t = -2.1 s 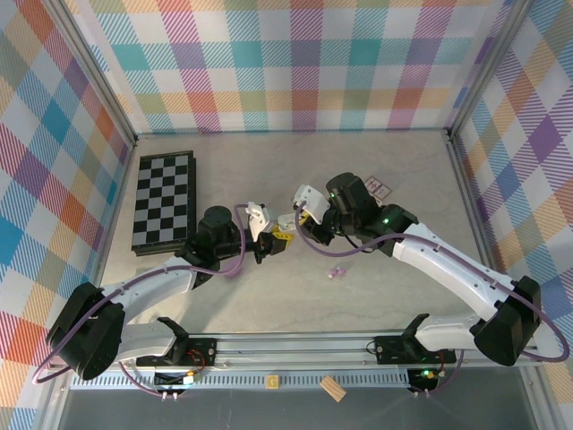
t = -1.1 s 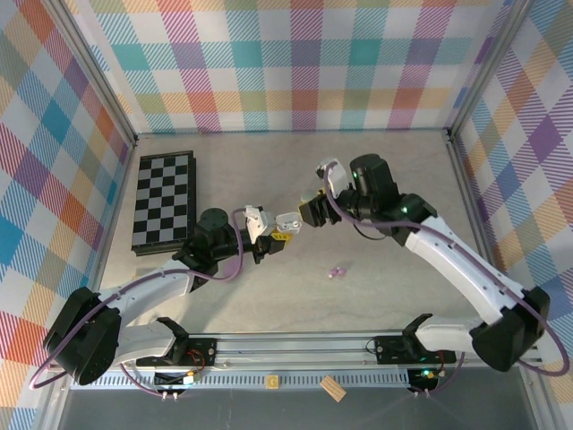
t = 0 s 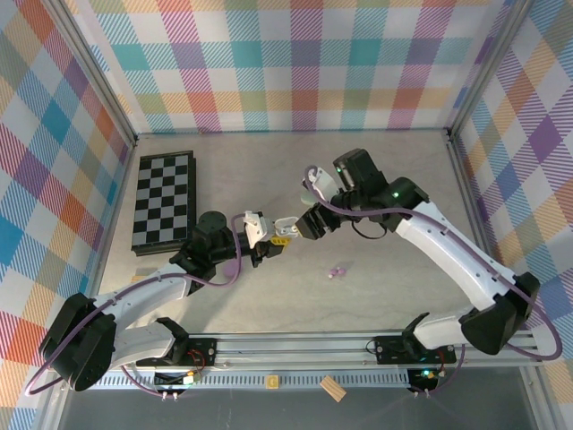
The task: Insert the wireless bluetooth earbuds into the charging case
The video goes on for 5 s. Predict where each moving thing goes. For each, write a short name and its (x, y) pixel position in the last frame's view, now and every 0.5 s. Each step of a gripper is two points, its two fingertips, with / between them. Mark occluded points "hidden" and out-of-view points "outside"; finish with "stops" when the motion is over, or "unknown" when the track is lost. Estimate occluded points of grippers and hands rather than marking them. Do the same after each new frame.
white charging case: (286, 228) (286, 228) (286, 231) (287, 235) (288, 236) (293, 231) (319, 218) (334, 213) stops
robot's left gripper: (288, 232)/(290, 238) (287, 231)/(289, 238) (286, 232)/(288, 239) (288, 237)/(289, 243) (288, 238)/(290, 245) (283, 224)/(290, 250) (264, 220)/(283, 248) (252, 221)/(277, 241) (227, 245)/(252, 266) (224, 259)/(241, 278) (229, 265)/(237, 273)
robot's right gripper: (298, 225)/(314, 209) (286, 209)/(302, 194) (292, 228)/(305, 211) (305, 246)/(309, 221) (294, 246)/(294, 234) (298, 235)/(299, 228) (328, 213)/(333, 213) (333, 216)/(340, 218) (333, 202)/(354, 207) stops

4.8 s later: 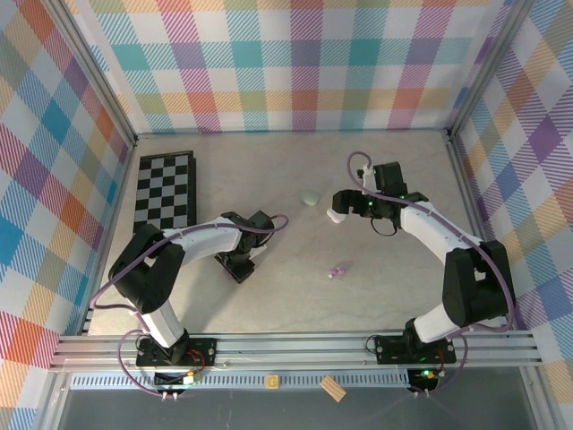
purple charging case: (233, 268) (250, 254) (268, 241) (286, 228) (285, 228) (288, 222) (294, 208) (293, 203) (292, 201) (292, 201) (293, 205)
robot's left gripper: (227, 264)/(237, 276) (237, 254)/(245, 262) (272, 234)/(279, 242) (283, 224)/(290, 234) (283, 226)/(289, 235) (278, 223)/(290, 240) (272, 204)/(294, 230) (282, 197)/(299, 221) (292, 197)/(301, 213) (292, 198)/(300, 210) (294, 202)/(300, 213)
robot's right gripper: (335, 203)/(357, 205) (335, 200)/(356, 202) (323, 214)/(338, 219) (287, 223)/(302, 227) (281, 229)/(292, 232) (287, 228)/(292, 229) (299, 207)/(300, 210) (299, 197)/(298, 202) (300, 197)/(299, 201) (300, 197)/(299, 202) (301, 198)/(301, 210)

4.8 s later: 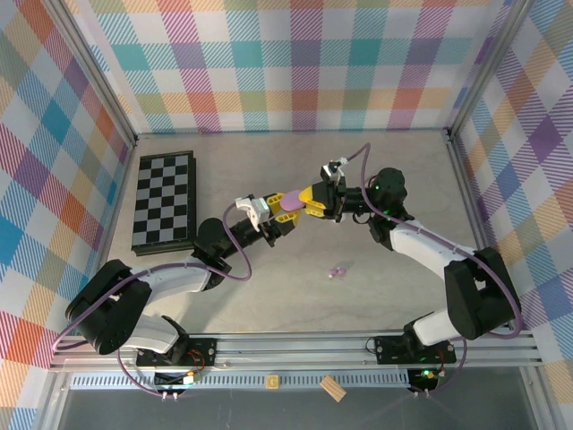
purple charging case: (293, 201) (294, 212) (295, 223) (296, 232) (295, 229) (293, 229) (292, 226) (290, 224) stops
robot's left gripper: (293, 200)/(299, 210) (292, 210)/(298, 222) (294, 227)/(297, 239) (295, 231)/(298, 243) (294, 229)/(297, 241) (294, 230)/(297, 242) (293, 228)/(296, 241) (287, 227)/(291, 239) stops
robot's right gripper: (300, 198)/(299, 203) (304, 194)/(312, 201) (307, 240)/(317, 212) (302, 243)/(311, 213) (302, 238)/(314, 210) (300, 225)/(315, 199) (299, 217)/(315, 193) (341, 220)/(362, 214) (338, 257)/(353, 268) (329, 267)/(343, 278) (331, 253)/(345, 263)

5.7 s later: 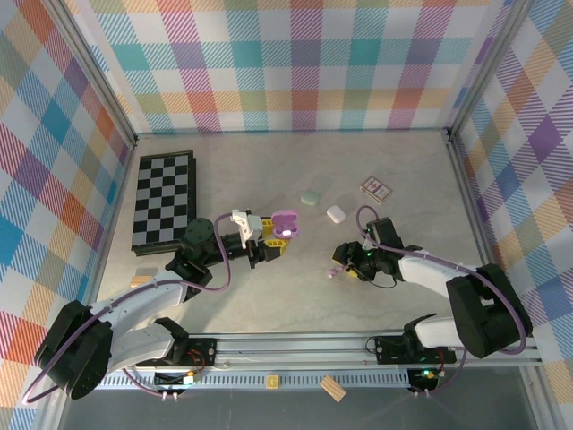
purple earbud: (339, 269) (339, 268) (337, 267) (335, 267) (333, 267) (332, 267) (333, 266) (334, 265) hidden (304, 228) (300, 228)
robot's right gripper: (333, 259)/(345, 268) (334, 260)/(344, 268) (333, 260)/(341, 266) (333, 261)/(337, 264) (331, 260)/(335, 263) (330, 260)/(335, 264) (329, 260)/(333, 263) (334, 259)/(338, 261) (336, 236)/(340, 237) (318, 227)/(321, 225) (296, 227)/(299, 224)

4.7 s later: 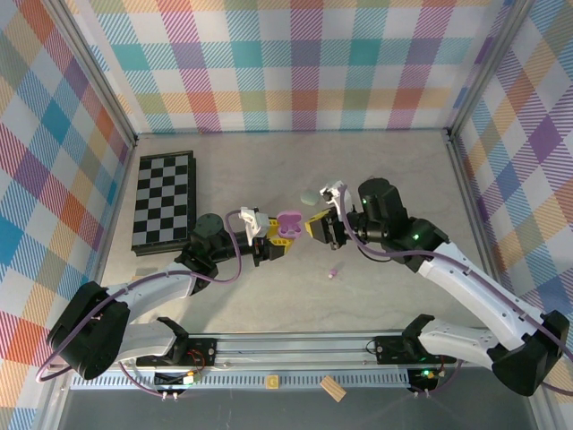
purple charging case: (289, 225) (290, 225) (290, 225) (289, 225) (287, 223) (287, 222) (287, 222) (284, 220) (269, 210) (255, 201) (251, 198)
purple earbud: (304, 228) (298, 228) (293, 229) (292, 231) (294, 228) (294, 227) (294, 227) (291, 224) (275, 213) (262, 204) (258, 200)
robot's left gripper: (288, 228)/(292, 239) (289, 229)/(292, 240) (289, 229)/(292, 240) (289, 228)/(292, 240) (287, 227)/(291, 238) (286, 226)/(290, 237) (286, 226)/(290, 237) (286, 225)/(290, 237) (279, 223)/(283, 235) (253, 204)/(260, 213) (249, 201)/(257, 209)
robot's right gripper: (307, 225)/(310, 223) (296, 228)/(299, 225) (296, 227)/(298, 225) (293, 231)/(299, 224) (312, 231)/(325, 220) (333, 253)/(349, 256) (324, 265)/(336, 273) (323, 263)/(333, 270) (321, 259)/(334, 262) (323, 272)/(336, 267) (326, 272)/(334, 268)

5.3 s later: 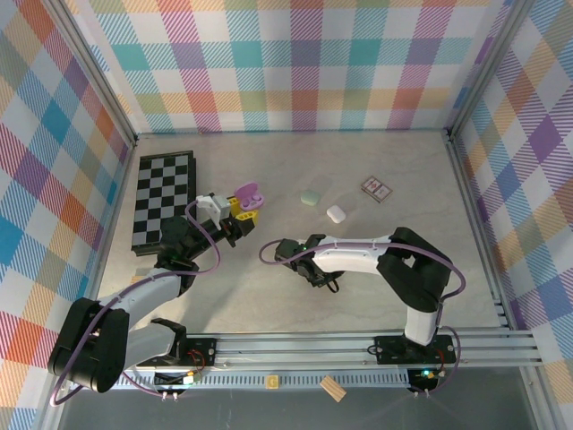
purple charging case: (249, 196) (249, 196) (249, 197) (255, 199) (276, 204) (290, 207) (295, 207) stops
purple earbud: (256, 198) (256, 198) (256, 198) (262, 201) (282, 206) (294, 210) hidden hidden hidden hidden (302, 210)
robot's left gripper: (249, 201)/(257, 209) (250, 201)/(257, 210) (250, 201)/(257, 210) (254, 204)/(261, 213) (280, 210)/(285, 221) (291, 210)/(296, 221) stops
robot's right gripper: (327, 273)/(335, 269) (328, 272)/(333, 268) (327, 269)/(331, 266) (328, 240)/(333, 239) (312, 222)/(315, 224) (299, 211)/(302, 213) (291, 213)/(294, 214) (290, 213)/(294, 214) (289, 211)/(295, 212) (292, 211)/(300, 212) (304, 190)/(317, 190)

